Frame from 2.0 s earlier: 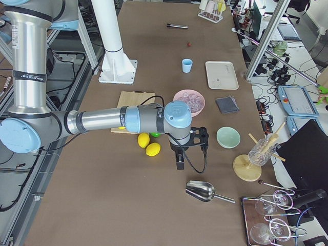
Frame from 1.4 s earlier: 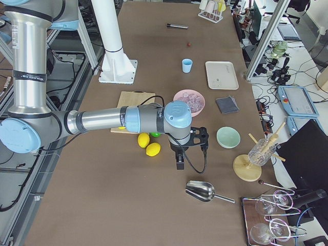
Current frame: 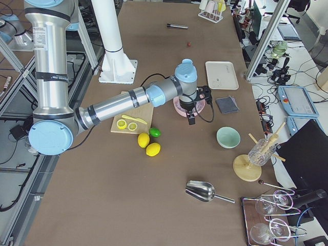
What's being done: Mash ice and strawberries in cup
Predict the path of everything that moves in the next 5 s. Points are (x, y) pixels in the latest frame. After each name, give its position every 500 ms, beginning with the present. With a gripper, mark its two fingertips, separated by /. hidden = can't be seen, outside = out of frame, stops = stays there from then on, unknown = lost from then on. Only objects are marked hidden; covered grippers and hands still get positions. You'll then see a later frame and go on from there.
robot's right gripper: (187, 109)/(191, 123) (188, 96)/(193, 107) (189, 95)/(193, 105) (192, 96)/(196, 106) (195, 99)/(198, 107) (196, 100)/(198, 108) (199, 100)/(198, 108) (198, 103)/(197, 111) (197, 104)/(195, 111) stops

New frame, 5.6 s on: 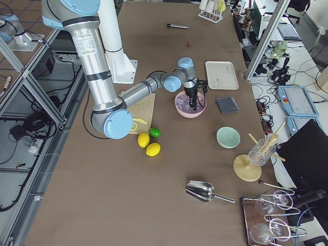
clear ice cube: (194, 109) (196, 104) (197, 98) (191, 77) (188, 65) (187, 64) (187, 63) hidden hidden hidden hidden
robot's right gripper: (195, 107)/(195, 110) (196, 106)/(196, 110) (199, 94)/(198, 98) (194, 71)/(193, 74) (188, 57)/(187, 60) (189, 55)/(188, 59) (189, 55)/(188, 59) (189, 57)/(187, 65) (192, 71)/(190, 81) (194, 88)/(192, 97) (193, 97)/(191, 105)

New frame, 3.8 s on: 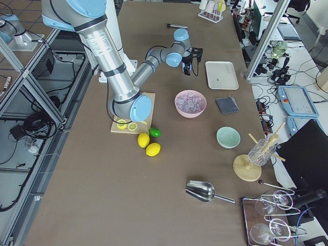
robot's right gripper: (191, 65)/(189, 75) (194, 83)/(192, 92) (193, 94)/(191, 102) (190, 99)/(188, 106) (187, 98)/(185, 105) (185, 100)/(184, 104) (184, 101)/(184, 104) (185, 101)/(185, 103) (187, 95)/(187, 98) (186, 96)/(186, 101) (185, 100)/(184, 104)

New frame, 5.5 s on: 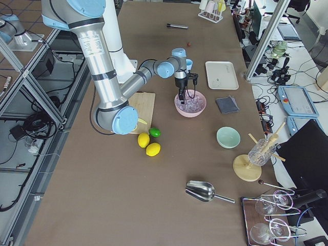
clear ice cube: (183, 104) (183, 103) (183, 102) (188, 88) (189, 78) (188, 69) (187, 62) hidden hidden hidden hidden
robot's right gripper: (184, 100)/(183, 104) (183, 101)/(182, 104) (183, 101)/(183, 103) (189, 89)/(189, 92) (192, 66)/(192, 68) (191, 60)/(190, 62) (189, 59)/(189, 62) (190, 56)/(188, 63) (192, 60)/(192, 69) (191, 82)/(192, 92) (191, 91)/(190, 100)

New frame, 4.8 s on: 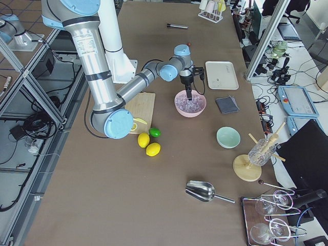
robot's right gripper: (190, 90)/(191, 99) (194, 90)/(191, 99) (188, 97)/(187, 106) (185, 99)/(187, 106) (184, 102)/(188, 107) (183, 105)/(188, 110) (183, 107)/(187, 110) (182, 106)/(186, 110) stops

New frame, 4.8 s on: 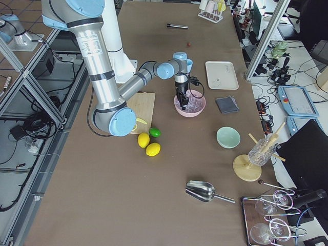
clear ice cube: (182, 108) (185, 96) (187, 84) (188, 72) (188, 61) hidden hidden hidden hidden hidden hidden
robot's left gripper: outside outside outside outside outside outside outside outside outside (199, 1)/(198, 4) (199, 11)/(199, 15)
robot's right gripper: (182, 108)/(184, 110) (184, 104)/(185, 105) (188, 85)/(189, 87) (193, 66)/(193, 68) (192, 54)/(192, 57) (189, 56)/(189, 58) (188, 57)/(189, 61) (191, 60)/(193, 69) (201, 80)/(205, 91) (205, 117)/(211, 131) (200, 138)/(206, 154)

